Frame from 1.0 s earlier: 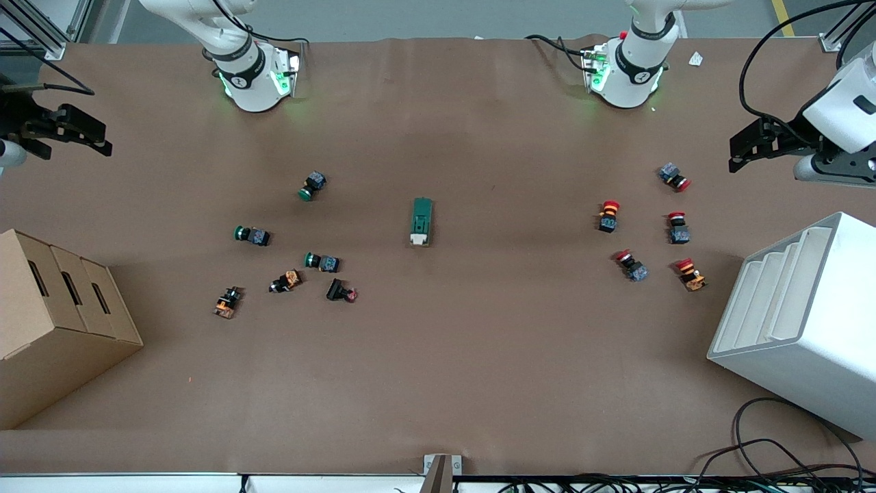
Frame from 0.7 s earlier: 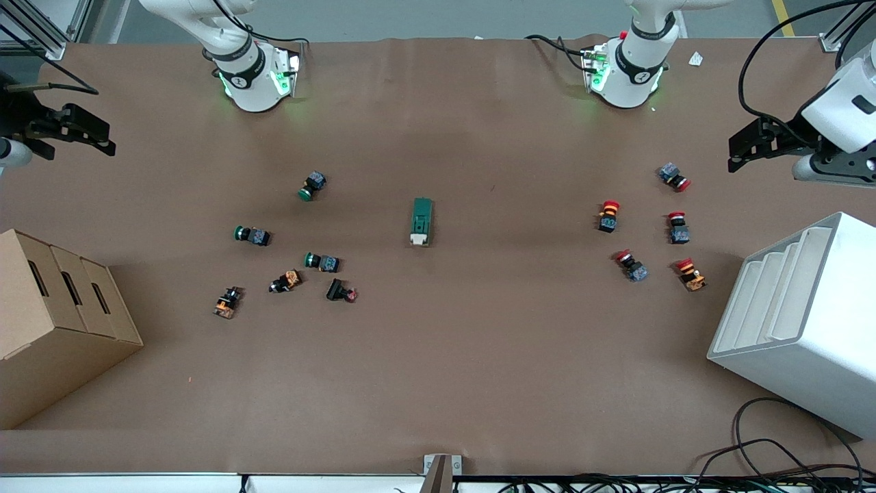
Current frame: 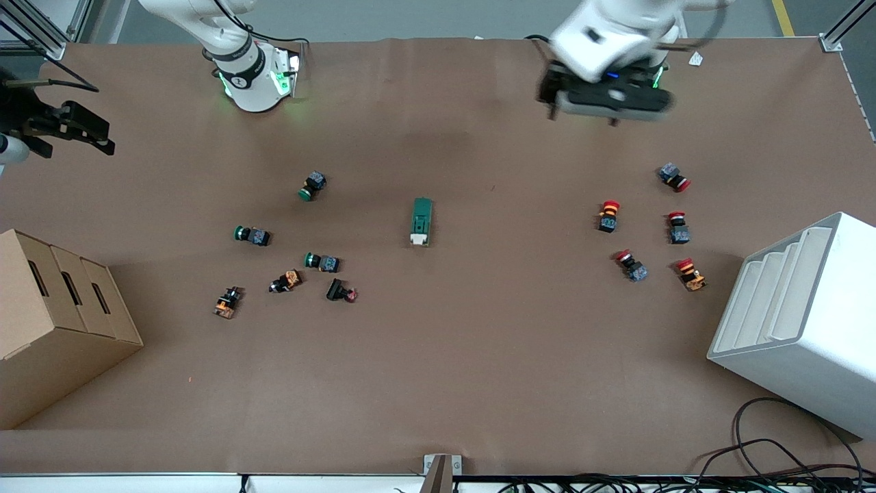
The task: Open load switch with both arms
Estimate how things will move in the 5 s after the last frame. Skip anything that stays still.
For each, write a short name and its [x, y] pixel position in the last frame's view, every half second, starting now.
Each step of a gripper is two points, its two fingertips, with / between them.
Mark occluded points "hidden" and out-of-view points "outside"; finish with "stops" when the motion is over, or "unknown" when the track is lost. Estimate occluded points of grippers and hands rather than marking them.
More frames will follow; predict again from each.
robot's left gripper: [552, 116]/[608, 121] [455, 117]/[503, 117] [427, 149]/[468, 143] [411, 173]/[449, 168] [407, 185]/[442, 182] [404, 188]/[438, 188] [407, 196]/[440, 198] stops
robot's right gripper: [53, 152]/[111, 150] [70, 172]/[125, 169] [107, 220]/[156, 217] [203, 228]/[249, 238] [322, 225]/[350, 254] [395, 222]/[409, 255] [403, 218]/[415, 251] [401, 204]/[414, 237] [402, 192]/[417, 225] [402, 180]/[417, 212] [400, 177]/[415, 208]

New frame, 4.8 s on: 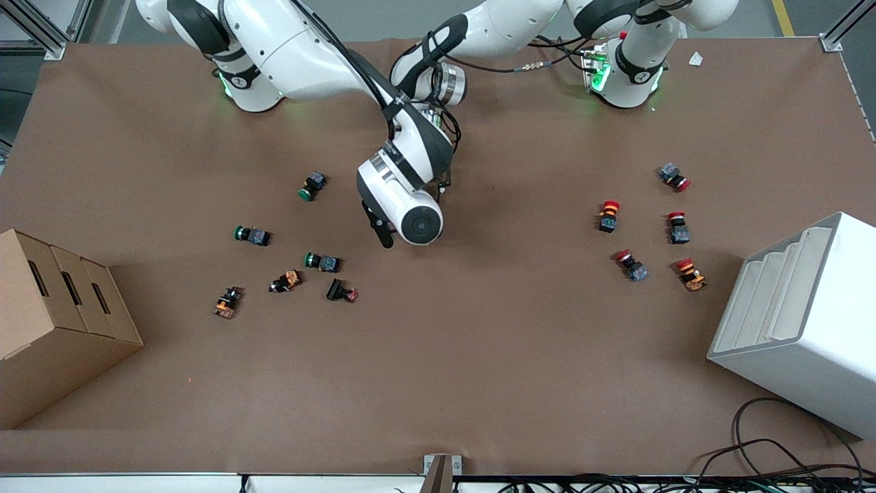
robot's left gripper: [404, 201]/[437, 203] [405, 203]/[437, 204] [405, 204]/[438, 205] [404, 205]/[437, 206] [401, 202]/[435, 200] [388, 195]/[425, 188] [398, 197]/[443, 191] [461, 208]/[514, 208] [581, 184]/[640, 184] [698, 191]/[760, 194] [739, 168]/[801, 172]
robot's right gripper: [399, 178]/[414, 209] [401, 177]/[416, 208] [366, 201]/[391, 229] [244, 246]/[285, 260] [123, 267]/[168, 267] [99, 272]/[147, 268] [87, 271]/[138, 267] [88, 261]/[139, 256] [65, 246]/[119, 241] [61, 234]/[119, 228] [35, 201]/[96, 198]

